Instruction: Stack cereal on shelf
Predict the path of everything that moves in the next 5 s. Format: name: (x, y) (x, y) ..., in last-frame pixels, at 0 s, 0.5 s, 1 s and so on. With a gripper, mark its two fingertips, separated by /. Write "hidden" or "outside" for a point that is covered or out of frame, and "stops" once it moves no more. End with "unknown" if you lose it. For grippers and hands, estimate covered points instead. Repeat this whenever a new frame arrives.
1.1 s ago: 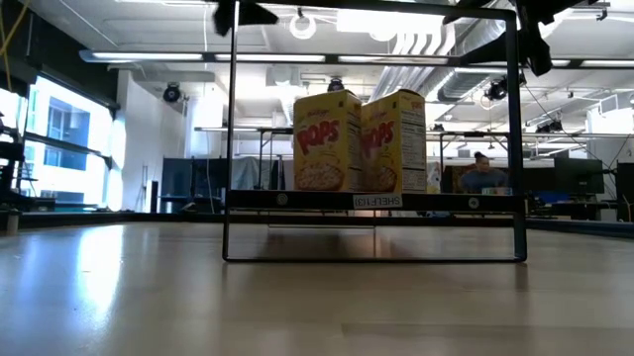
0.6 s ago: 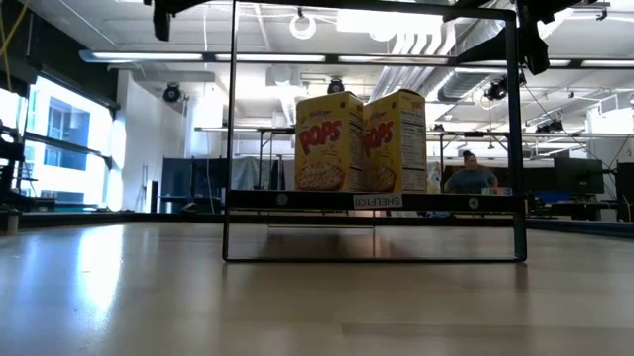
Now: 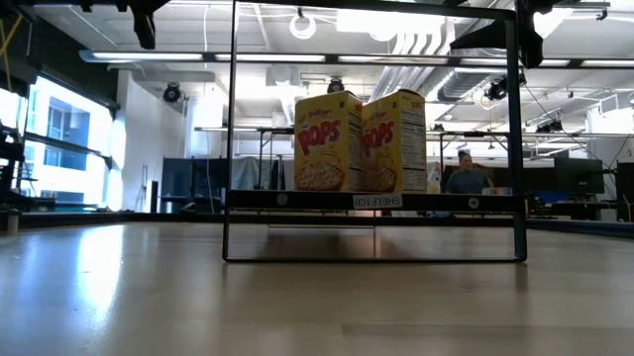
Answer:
robot's left gripper: outside outside (157, 4)/(157, 4) (164, 42)/(164, 42) (168, 67)/(168, 67) (168, 71)/(168, 71) (168, 71)/(168, 71) (169, 80)/(169, 80) stops
robot's right gripper: (440, 8)/(449, 45) (446, 20)/(446, 23) (446, 21)/(446, 21) (449, 28)/(449, 28) (450, 29)/(450, 29) (458, 9)/(458, 9) (516, 33)/(516, 33) (523, 82)/(523, 82) (510, 82)/(510, 82) stops

